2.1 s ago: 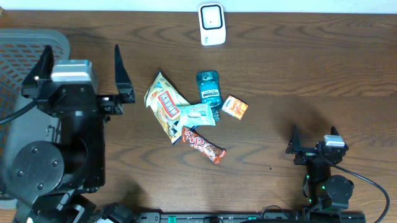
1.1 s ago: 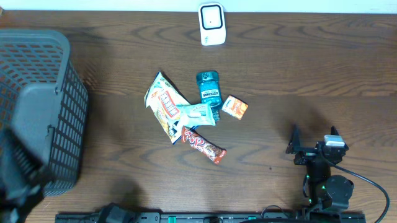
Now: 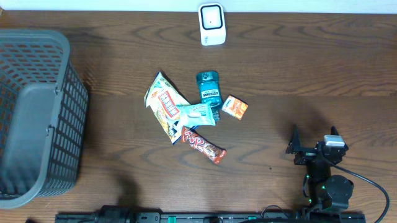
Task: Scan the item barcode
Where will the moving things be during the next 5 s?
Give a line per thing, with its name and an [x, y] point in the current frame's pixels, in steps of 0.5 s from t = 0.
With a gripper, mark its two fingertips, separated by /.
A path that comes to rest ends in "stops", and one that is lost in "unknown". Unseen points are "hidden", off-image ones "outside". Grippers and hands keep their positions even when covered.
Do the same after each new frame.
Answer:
robot's left gripper: outside/[25, 221] [16, 148]/[78, 137] [82, 118]/[124, 118] [101, 121]/[137, 123] [110, 130]/[143, 133] stops
robot's right gripper: [295, 125]/[330, 127] [295, 125]/[330, 127] [295, 125]/[330, 127] [295, 125]/[330, 127] [295, 125]/[330, 127] [295, 125]/[330, 127] [295, 125]/[330, 127] [285, 126]/[308, 127] [252, 161]/[260, 147] [257, 165]/[264, 146] [246, 129]/[268, 129]

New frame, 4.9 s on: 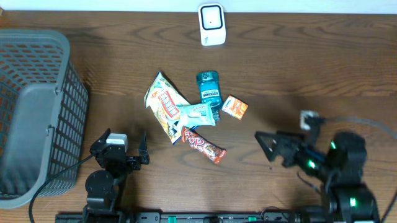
red candy bar: [204, 146] [204, 146] [204, 146] [207, 145] [217, 133] [230, 135] [237, 149] [239, 152] stops
robot's right gripper: [256, 133]/[275, 133] [193, 144]/[220, 132] [193, 149]/[216, 135] [207, 153]/[214, 148] [224, 135]/[224, 135] [242, 162]/[242, 162] [243, 159]/[243, 159] [235, 157]/[251, 157] [235, 136]/[235, 136] [237, 140]/[237, 140] [232, 120]/[232, 120]

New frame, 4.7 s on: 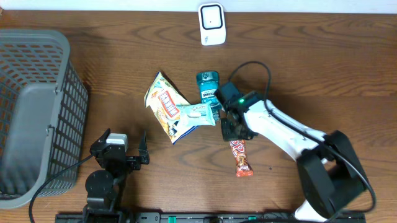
red candy bar: [239, 152] [240, 153] [241, 154] [241, 154] [241, 154] [223, 153] [195, 151] [188, 151] [194, 149] [204, 147] [219, 142]
robot's right gripper: [235, 133]/[235, 133] [233, 131]/[233, 131] [226, 125]/[226, 125] [224, 147]/[239, 142] [237, 157]/[247, 154] [223, 151]/[223, 151] [189, 158]/[189, 158] [188, 157]/[188, 157] [194, 155]/[194, 155] [204, 150]/[204, 150] [222, 122]/[222, 122]

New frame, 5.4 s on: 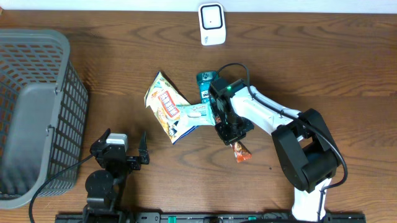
red candy bar: [231, 139] [209, 138] [189, 139] [210, 107] [230, 65] [221, 34] [218, 37] hidden hidden hidden [396, 129]
robot's right gripper: [233, 142]/[233, 142] [207, 140]/[207, 140] [189, 149]/[189, 149] [208, 113]/[208, 113] [227, 62]/[227, 62] [218, 38]/[218, 38] [221, 43]/[221, 43] [293, 52]/[293, 52] [384, 100]/[384, 100] [395, 115]/outside outside

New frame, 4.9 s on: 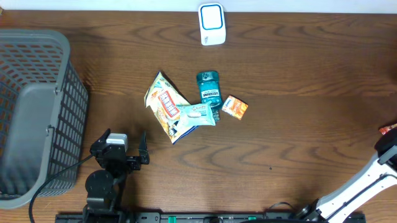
small orange and white packet: [234, 107] [234, 107] [234, 107] [234, 107] [234, 107] [234, 105] [241, 124] [237, 126] [236, 121] [233, 123] [233, 123]
robot's right gripper: outside [350, 35]/[385, 49] [254, 58]/[286, 59] [229, 104]/[252, 105] [229, 106]/[243, 110] [239, 106]/[239, 106] [245, 123]/[245, 123] [240, 125]/[240, 125] [236, 120]/[244, 121] [232, 126]/[248, 127] [240, 119]/[250, 122]

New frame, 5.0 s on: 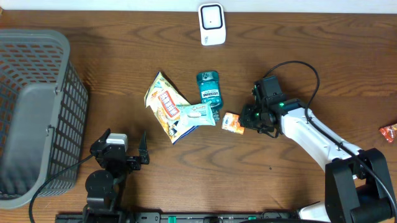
small orange and white packet: [233, 123] [233, 124] [233, 131] [235, 144] [238, 151] [235, 156] [230, 163] [229, 165] [231, 160] [232, 136] [231, 94]
robot's right gripper: [240, 119]/[250, 122] [239, 121]/[246, 124] [239, 124]/[239, 124] [244, 147]/[244, 147] [243, 150]/[243, 150] [240, 156]/[240, 156] [234, 160]/[234, 160] [234, 161]/[234, 161] [236, 160]/[236, 160] [237, 131]/[237, 131] [236, 75]/[236, 75]

